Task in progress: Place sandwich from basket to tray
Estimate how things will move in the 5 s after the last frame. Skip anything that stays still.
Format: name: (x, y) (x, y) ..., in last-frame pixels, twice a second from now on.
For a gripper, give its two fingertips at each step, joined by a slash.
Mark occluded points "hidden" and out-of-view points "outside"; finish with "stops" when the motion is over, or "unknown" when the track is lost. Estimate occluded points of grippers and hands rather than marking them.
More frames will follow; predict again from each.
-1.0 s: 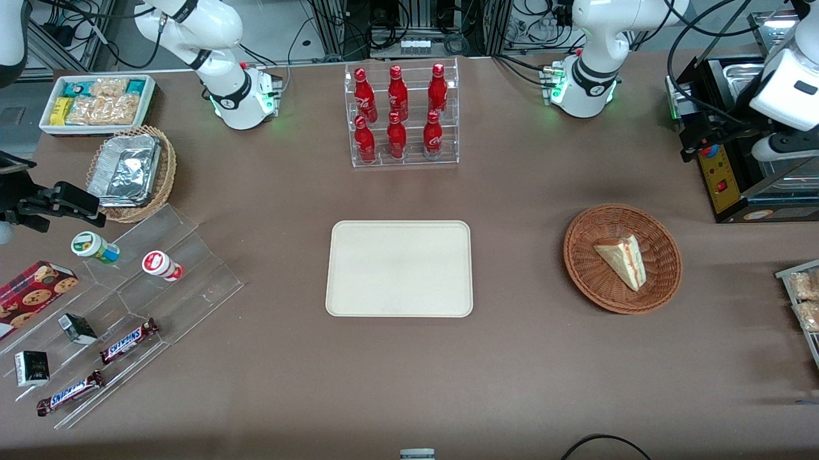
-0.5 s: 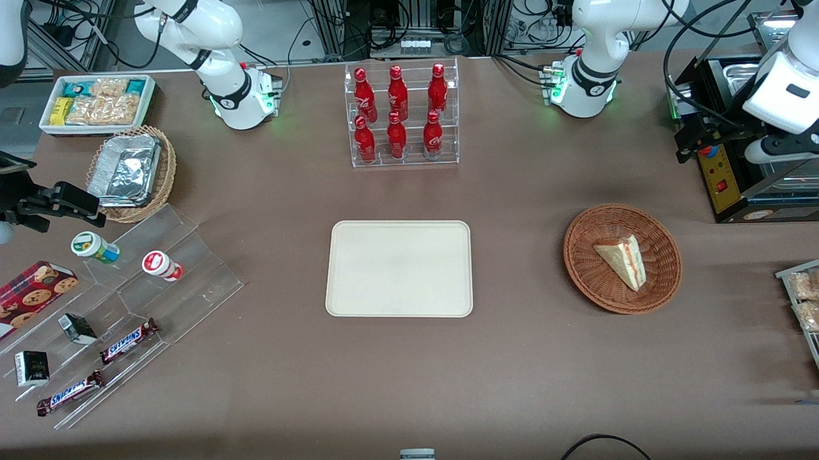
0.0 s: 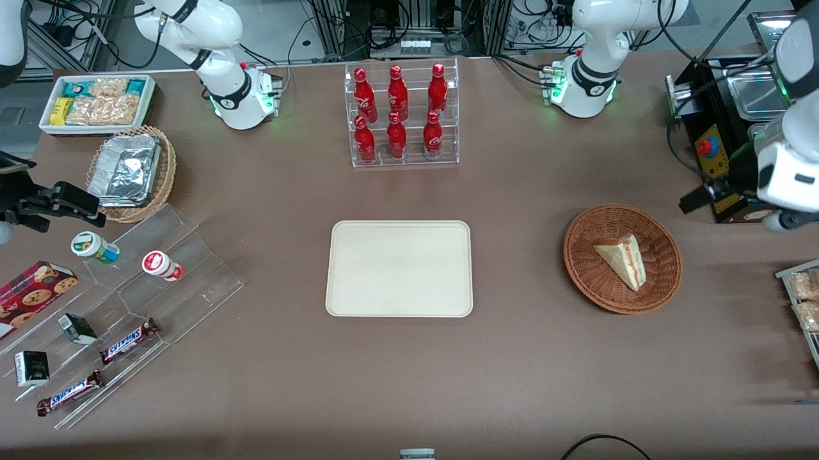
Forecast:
triangular sandwich: (623, 261) (623, 261) (623, 261) (623, 261) (623, 261) (623, 261) (624, 261) (619, 261) (567, 258) (496, 262) (435, 261)
gripper: (684, 209)/(726, 188) (662, 264)/(687, 232) (634, 274)/(654, 245) (621, 265)/(641, 238) (616, 261)/(636, 235) (612, 262)/(628, 239) (620, 253)/(625, 247) (619, 244)/(623, 239) (557, 233)/(563, 229) (486, 237)/(492, 235) (434, 241)/(439, 239)

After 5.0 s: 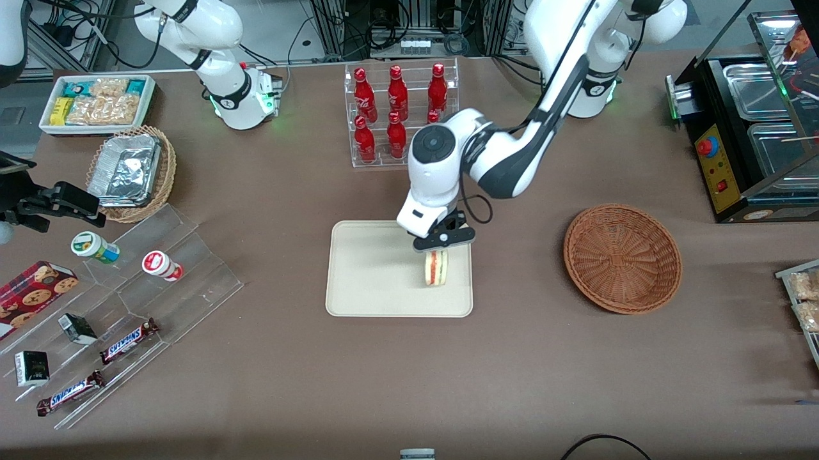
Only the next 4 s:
gripper: (434, 241)/(439, 239) (430, 248)/(435, 247) (433, 252)/(438, 251) (424, 255)/(444, 251) (429, 247)/(466, 237) (496, 221)/(539, 204) (589, 181)/(638, 167) (662, 163)/(711, 154) (689, 155)/(740, 151)

